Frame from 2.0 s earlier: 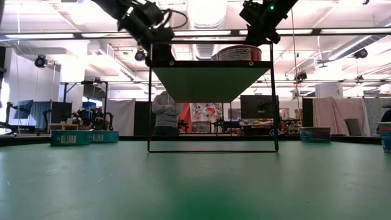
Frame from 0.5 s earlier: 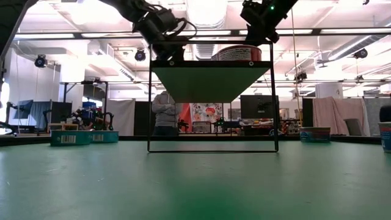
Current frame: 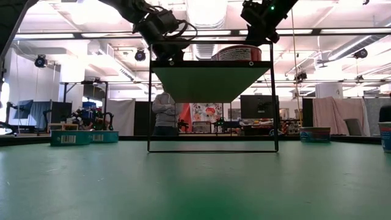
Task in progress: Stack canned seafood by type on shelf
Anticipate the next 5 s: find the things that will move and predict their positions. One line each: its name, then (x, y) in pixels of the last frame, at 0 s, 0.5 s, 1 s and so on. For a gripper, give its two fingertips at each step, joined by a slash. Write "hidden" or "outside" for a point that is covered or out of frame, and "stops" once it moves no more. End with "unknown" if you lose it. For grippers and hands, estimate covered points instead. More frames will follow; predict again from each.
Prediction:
robot's left gripper: (179, 80)/(185, 76) (182, 87)/(188, 83) (183, 89)/(188, 86) (183, 88)/(186, 87) (182, 89)/(184, 88) (172, 87)/(174, 87) (171, 86)/(173, 85) (167, 69)/(169, 68) (159, 61)/(160, 60) (160, 61)/(161, 59) (161, 64)/(163, 61)
robot's right gripper: (242, 53)/(242, 53) (244, 54)/(244, 54) (244, 54)/(244, 54) (244, 54)/(244, 54) (244, 54)/(244, 54) (245, 55)/(245, 55) (245, 55)/(245, 55) (235, 54)/(235, 54) (207, 50)/(207, 50) (190, 59)/(191, 59) (186, 73)/(186, 73)

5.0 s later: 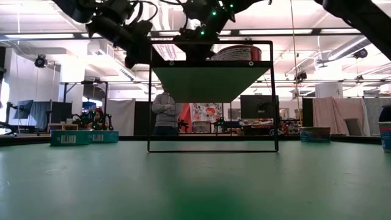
robot's left gripper: (161, 64)/(163, 61) (160, 70)/(162, 68) (163, 81)/(167, 76) (164, 90)/(170, 83) (167, 89)/(172, 82) (164, 82)/(168, 75) (161, 69)/(165, 61) (158, 68)/(162, 60) (162, 72)/(166, 65) (167, 71)/(167, 71) (175, 79)/(175, 79)
robot's right gripper: (186, 73)/(186, 73) (183, 83)/(183, 83) (182, 85)/(182, 85) (182, 85)/(182, 85) (178, 83)/(178, 83) (182, 76)/(182, 76) (183, 61)/(184, 61) (180, 72)/(181, 72) (188, 68)/(189, 68) (200, 45)/(200, 45) (205, 47)/(205, 47)

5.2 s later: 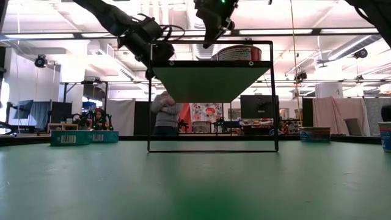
robot's left gripper: (176, 84)/(176, 84) (173, 85)/(173, 85) (174, 82)/(174, 82) (177, 85)/(177, 85) (174, 86)/(174, 86) (174, 81)/(174, 81) (164, 65)/(164, 65) (159, 72)/(160, 70) (160, 84)/(162, 78) (158, 93)/(164, 81) (163, 97)/(168, 84)
robot's right gripper: (205, 47)/(205, 47) (207, 47)/(207, 47) (207, 47)/(207, 47) (207, 46)/(207, 46) (206, 46)/(206, 46) (206, 45)/(207, 45) (216, 42)/(216, 42) (218, 37)/(218, 37) stops

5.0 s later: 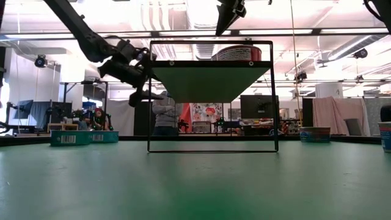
robot's left gripper: (163, 97)/(168, 84) (166, 94)/(170, 80) (165, 97)/(170, 84) (167, 96)/(171, 83) (168, 96)/(173, 83) (167, 98)/(172, 86) (167, 98)/(173, 85) (167, 99)/(172, 88) (168, 89)/(173, 80) (162, 97)/(168, 88) (164, 95)/(169, 87)
robot's right gripper: (218, 35)/(218, 35) (218, 35)/(218, 35) (218, 35)/(218, 35) (218, 35)/(218, 35) (218, 35)/(218, 35) (218, 35)/(218, 35) (218, 35)/(218, 35) (219, 35)/(219, 35) (220, 36)/(220, 36) (220, 36)/(220, 36) (203, 42)/(203, 42)

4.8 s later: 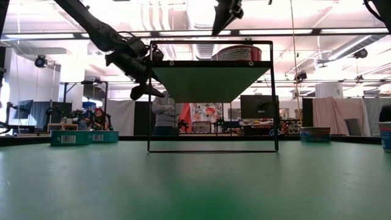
robot's left gripper: (164, 95)/(169, 87) (164, 95)/(169, 87) (163, 96)/(168, 88) (164, 96)/(168, 88) (164, 96)/(169, 88) (164, 96)/(168, 88) (164, 96)/(168, 88) (166, 86)/(169, 78) (165, 82)/(168, 74) (159, 75)/(161, 66) (160, 86)/(163, 75)
robot's right gripper: (214, 35)/(214, 35) (193, 58)/(193, 58) (194, 63)/(194, 63) (194, 57)/(194, 57) (188, 66)/(188, 66) (187, 68)/(187, 68) (181, 78)/(181, 78) (182, 81)/(182, 81) (181, 85)/(181, 85) stops

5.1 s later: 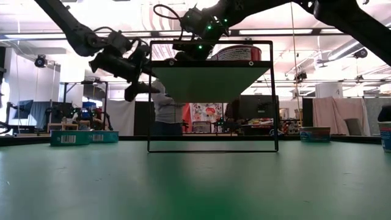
small dark blue seafood can: (172, 70) hidden hidden hidden hidden hidden (175, 60) (174, 43) (173, 20) (176, 21) (178, 22)
robot's left gripper: (159, 90)/(163, 79) (163, 95)/(167, 81) (169, 97)/(173, 83) (171, 97)/(174, 84) (172, 93)/(174, 85) (173, 89)/(174, 82) (172, 77)/(172, 70) (167, 43)/(166, 35) (167, 27)/(164, 17) (170, 33)/(169, 24) (172, 30)/(170, 21)
robot's right gripper: (179, 84)/(179, 84) (179, 84)/(179, 84) (179, 84)/(179, 84) (179, 85)/(179, 85) (179, 85)/(179, 85) (180, 71)/(180, 71) (186, 57)/(187, 57) (208, 33)/(208, 33) (216, 14)/(216, 14) (216, 18)/(216, 18) (211, 6)/(212, 7)

